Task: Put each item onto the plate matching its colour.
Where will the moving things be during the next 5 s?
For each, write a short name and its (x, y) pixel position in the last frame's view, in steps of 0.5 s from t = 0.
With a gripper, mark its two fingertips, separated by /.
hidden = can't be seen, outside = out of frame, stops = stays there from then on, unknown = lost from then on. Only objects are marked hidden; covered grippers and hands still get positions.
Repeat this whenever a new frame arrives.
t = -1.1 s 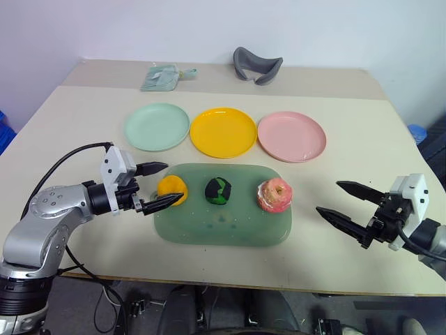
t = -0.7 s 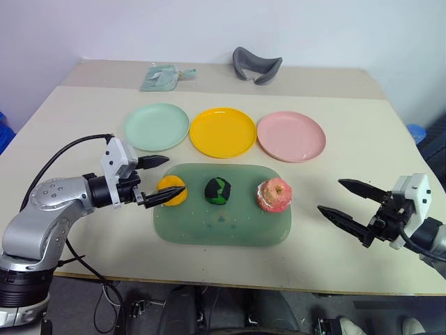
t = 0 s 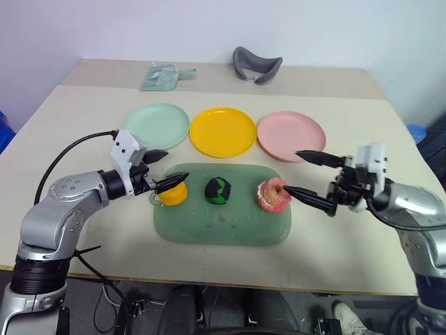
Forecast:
yellow fruit piece: (172, 191) (173, 190) (174, 175) (180, 125) (203, 124) stops
green and black ball: (219, 191) (219, 191) (219, 191) (219, 191) (219, 191) (219, 191) (219, 191) (219, 190) (222, 188) (223, 186) (212, 168)
left gripper: (169, 153)/(190, 173) (163, 170)/(183, 191) (169, 163)/(191, 182) (174, 117)/(197, 128) (197, 116)/(220, 120) (208, 114)/(230, 130) (210, 161)/(219, 191) (215, 172)/(220, 200) (211, 168)/(222, 192) (218, 172)/(227, 194) (211, 158)/(221, 168)
right gripper: (295, 153)/(282, 186) (265, 151)/(259, 187) (262, 145)/(254, 180) (274, 126)/(256, 153) (291, 118)/(265, 137) (315, 145)/(290, 169) (320, 169)/(299, 198) (319, 181)/(300, 211) (320, 176)/(300, 205) stops

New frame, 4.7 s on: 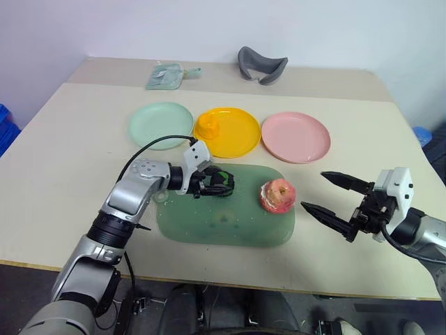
green and black ball: (222, 184) (205, 158) (182, 139) (160, 121) (148, 118) (146, 124) stops
pink-red apple: (276, 195) (276, 195) (276, 195) (276, 195) (276, 195) (276, 195) (274, 195) (276, 171) (278, 141) (278, 131) (283, 131)
left gripper: (223, 172)/(233, 188) (203, 149)/(213, 155) (177, 132)/(190, 136) (152, 116)/(167, 118) (143, 110)/(165, 110) (167, 125)/(192, 136) (185, 144)/(204, 164) (195, 155)/(211, 180) (191, 155)/(210, 179) (189, 156)/(209, 179) (188, 157)/(208, 180)
right gripper: (320, 173)/(300, 202) (321, 172)/(300, 202) (309, 155)/(288, 187) (297, 138)/(275, 171) (289, 138)/(268, 169) (282, 158)/(261, 184) (273, 169)/(258, 192) (274, 152)/(260, 171) (278, 122)/(262, 139) (281, 114)/(263, 128) (291, 113)/(270, 122)

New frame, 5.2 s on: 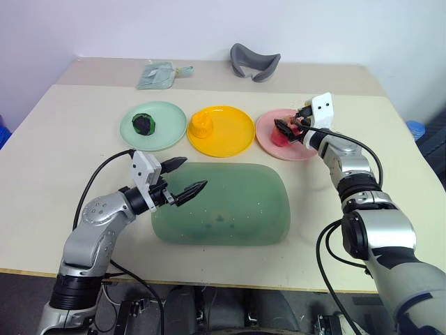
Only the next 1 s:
right gripper: (295, 114)/(274, 119) (302, 117)/(279, 136) (292, 182)/(271, 204)

